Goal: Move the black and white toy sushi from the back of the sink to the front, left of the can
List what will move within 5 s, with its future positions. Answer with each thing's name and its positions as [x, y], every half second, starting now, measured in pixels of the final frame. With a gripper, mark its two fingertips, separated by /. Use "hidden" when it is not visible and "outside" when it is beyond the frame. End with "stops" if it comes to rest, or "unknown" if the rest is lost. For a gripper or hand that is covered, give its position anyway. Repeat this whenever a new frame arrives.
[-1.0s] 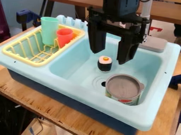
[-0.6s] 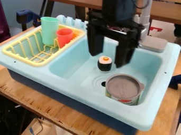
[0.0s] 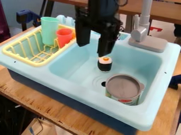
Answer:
black and white toy sushi: [105, 64] [105, 64] [105, 64] [105, 64] [105, 63] [105, 60] [106, 55] [106, 50] [95, 59] [82, 72] [78, 81]
black robot gripper: [84, 45]/[104, 55] [84, 50]/[102, 60] [88, 56]/[104, 65] [89, 59]/[104, 67] [91, 58]/[105, 68] [94, 56]/[108, 66] [97, 54]/[110, 62] [99, 53]/[112, 59] [89, 63]/[103, 69] [76, 77]/[90, 83] [72, 84]/[85, 90]

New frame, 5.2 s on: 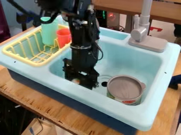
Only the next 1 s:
black robot gripper: [71, 87]/[84, 93] [69, 83]/[88, 92] [76, 49]/[93, 59]

